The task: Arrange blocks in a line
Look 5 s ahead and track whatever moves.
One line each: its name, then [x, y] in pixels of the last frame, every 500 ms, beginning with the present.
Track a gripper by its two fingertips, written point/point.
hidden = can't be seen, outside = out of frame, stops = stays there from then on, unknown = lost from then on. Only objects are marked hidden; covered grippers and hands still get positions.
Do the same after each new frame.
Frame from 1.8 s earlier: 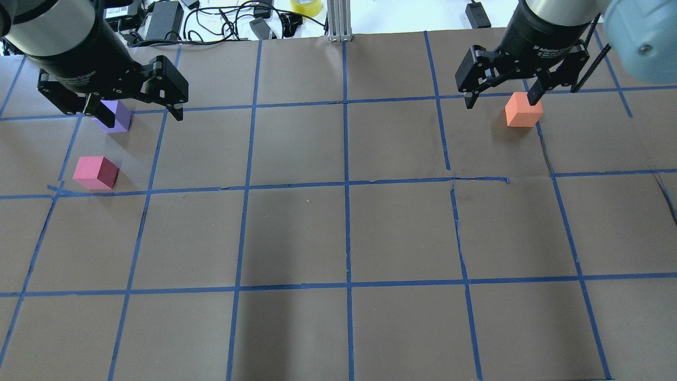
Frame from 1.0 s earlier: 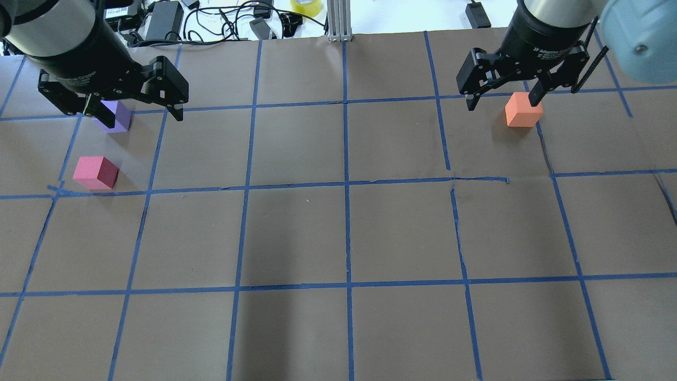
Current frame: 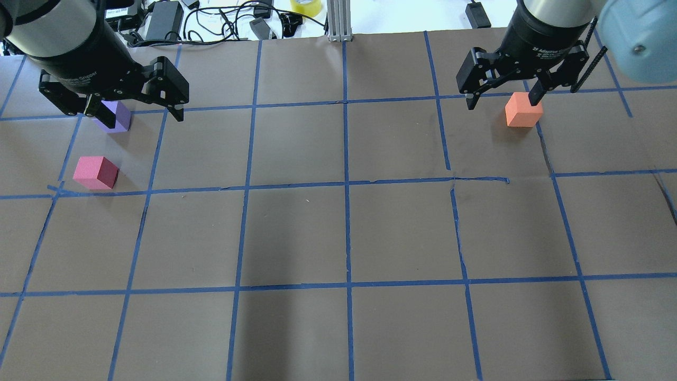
orange block: [524, 110] [524, 110] [524, 110] [524, 110] [524, 110] [524, 110] [524, 110] [524, 110] [523, 110] [501, 105] [472, 97]
robot's right gripper: [472, 105]/[529, 101] [472, 105]/[529, 101] [477, 105]/[535, 101] [501, 107]/[559, 102] [514, 87]/[565, 83] [513, 89]/[557, 87] [512, 99]/[551, 100] [511, 102]/[548, 104] [506, 107]/[541, 109] [512, 104]/[535, 105] [481, 89]/[506, 89]

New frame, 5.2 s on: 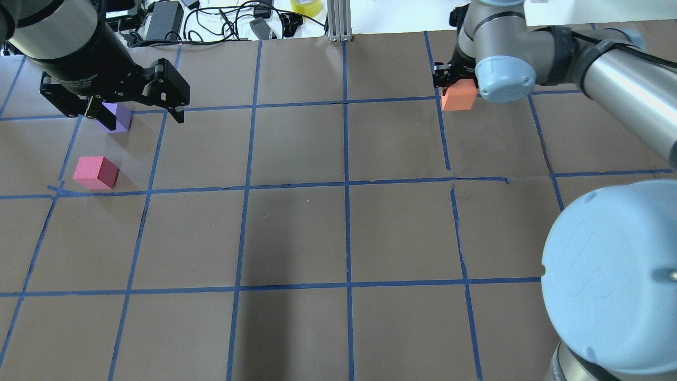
orange block: [459, 94] [416, 110] [373, 125] [338, 137] [330, 140] stops
robot's left gripper: [118, 125]/[179, 118] [118, 125]/[179, 118] [118, 125]/[179, 118] [118, 125]/[179, 118] [117, 125]/[179, 118] [118, 126]/[179, 119] [119, 129]/[181, 122] [139, 124]/[198, 115] [217, 99]/[261, 91] [274, 103]/[313, 98] [305, 116]/[341, 113]
robot's right gripper: [445, 92]/[470, 91] [383, 109]/[406, 110] [341, 128]/[363, 129] [328, 136]/[350, 137] [321, 139]/[343, 140] [314, 133]/[349, 135] [343, 103]/[383, 106] [404, 81]/[450, 83] [465, 72]/[515, 74] [493, 64]/[547, 63] [478, 73]/[532, 69]

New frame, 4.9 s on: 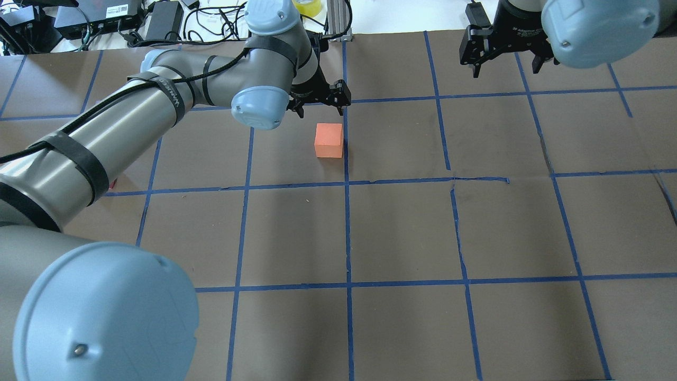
orange block: [329, 141] [329, 141] [328, 140] [321, 128] [241, 97] [156, 88] [107, 103] [94, 114] [93, 120] [90, 124] [92, 130]
robot's left gripper: [303, 114]/[339, 111] [309, 129]/[343, 129] [316, 140]/[345, 142] [311, 127]/[332, 129] [237, 93]/[259, 91] [138, 86]/[160, 82] [90, 102]/[111, 100] [91, 115]/[111, 115] [85, 120]/[105, 120] [84, 123]/[104, 123] [87, 131]/[106, 130]
robot's right gripper: [478, 72]/[533, 69] [477, 76]/[531, 72] [477, 77]/[531, 73] [477, 77]/[531, 73] [477, 77]/[531, 73] [477, 78]/[531, 74] [477, 78]/[531, 74] [477, 78]/[531, 74] [469, 76]/[524, 74] [453, 82]/[509, 85] [458, 87]/[514, 89]

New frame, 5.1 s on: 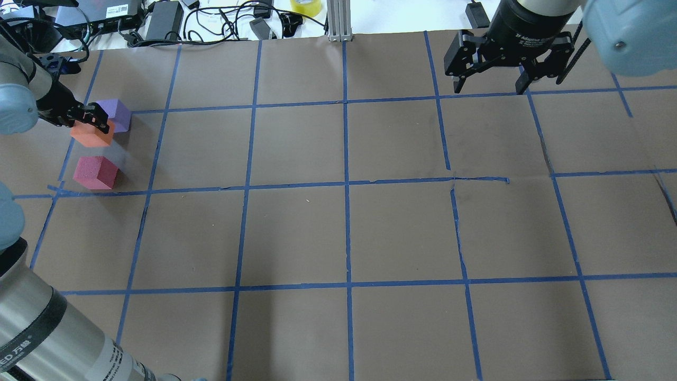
orange block: [93, 131] [96, 134] [98, 140] [98, 142] [98, 143] [101, 145] stops
robot's left gripper: [87, 131]/[107, 131] [90, 135]/[110, 134] [93, 139]/[112, 138] [93, 141]/[112, 140] [93, 143]/[112, 142] [94, 145]/[113, 144] [96, 147]/[116, 146] [83, 141]/[116, 140] [58, 123]/[96, 121] [73, 112]/[120, 108] [151, 113]/[204, 110]

